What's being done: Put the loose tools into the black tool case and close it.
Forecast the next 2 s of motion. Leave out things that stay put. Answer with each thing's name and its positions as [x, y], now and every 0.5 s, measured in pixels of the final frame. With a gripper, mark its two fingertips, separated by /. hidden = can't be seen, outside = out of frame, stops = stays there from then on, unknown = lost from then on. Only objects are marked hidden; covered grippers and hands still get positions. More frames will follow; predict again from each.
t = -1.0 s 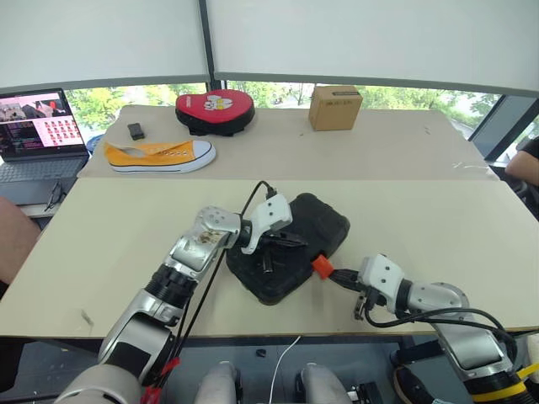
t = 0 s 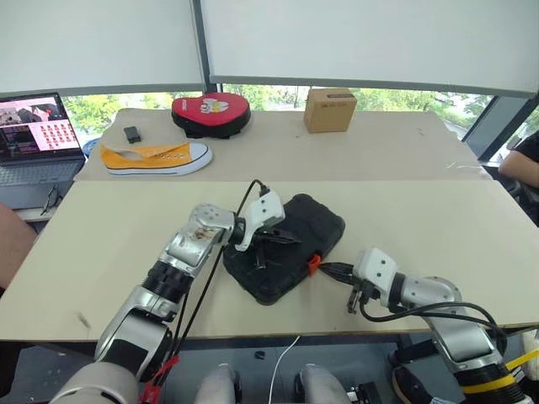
right gripper: [319, 268]/[320, 265] [309, 275]/[309, 273] [311, 273]/[311, 271] [310, 270]/[310, 268] [306, 271]/[306, 268]

